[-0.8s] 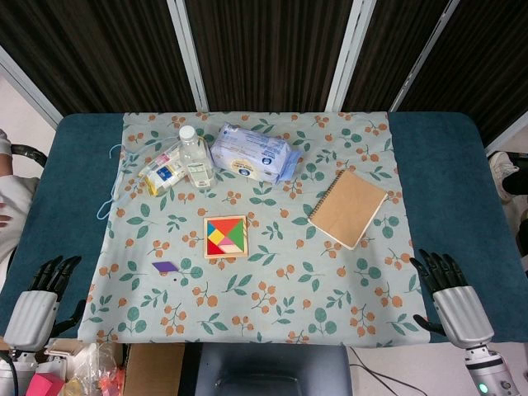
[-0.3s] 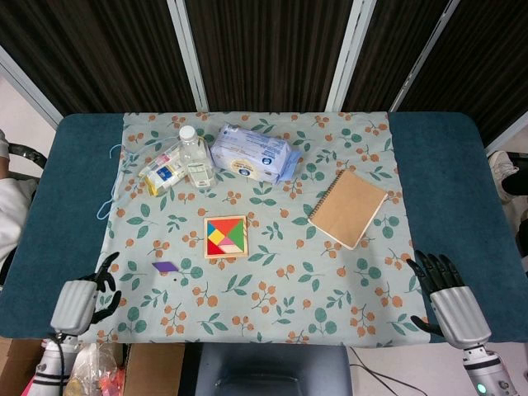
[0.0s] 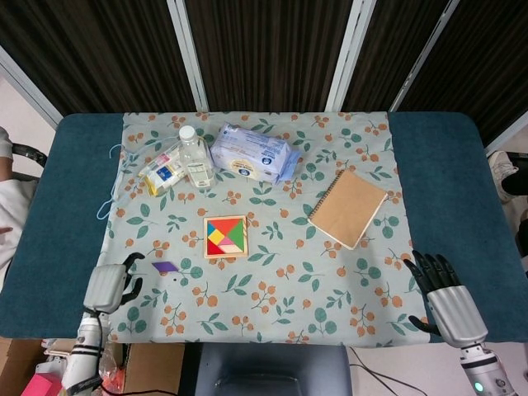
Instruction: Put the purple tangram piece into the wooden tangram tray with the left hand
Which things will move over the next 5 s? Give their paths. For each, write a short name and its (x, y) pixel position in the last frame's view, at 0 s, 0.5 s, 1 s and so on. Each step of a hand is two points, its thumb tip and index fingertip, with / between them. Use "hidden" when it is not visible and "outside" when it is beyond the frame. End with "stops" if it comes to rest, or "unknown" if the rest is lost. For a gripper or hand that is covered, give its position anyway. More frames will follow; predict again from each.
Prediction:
purple parallelogram tangram piece: (165, 266) (165, 266) (165, 266) (166, 266) (165, 264) (197, 253) (222, 248) (231, 247) stops
left robot hand: (140, 279)/(144, 257) (159, 276)/(162, 255) (165, 274)/(167, 257) (165, 272)/(166, 260) (165, 269)/(167, 258) (196, 259)/(197, 248) (222, 254)/(223, 243) (232, 253)/(233, 242) (234, 255)/(235, 239) (237, 259)/(239, 237) (241, 265)/(244, 243)

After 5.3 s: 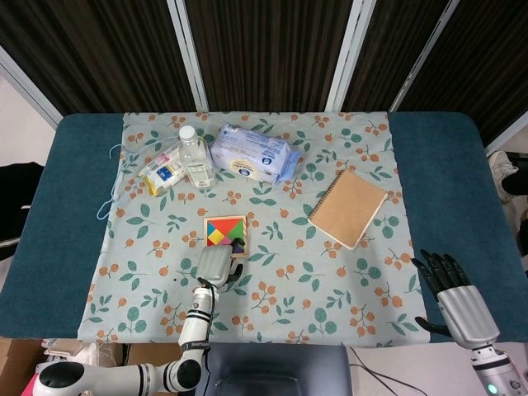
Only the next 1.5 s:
left robot hand: (240, 265)/(243, 244) (238, 265)/(241, 247) (239, 263)/(243, 243) (175, 273)/(181, 240)

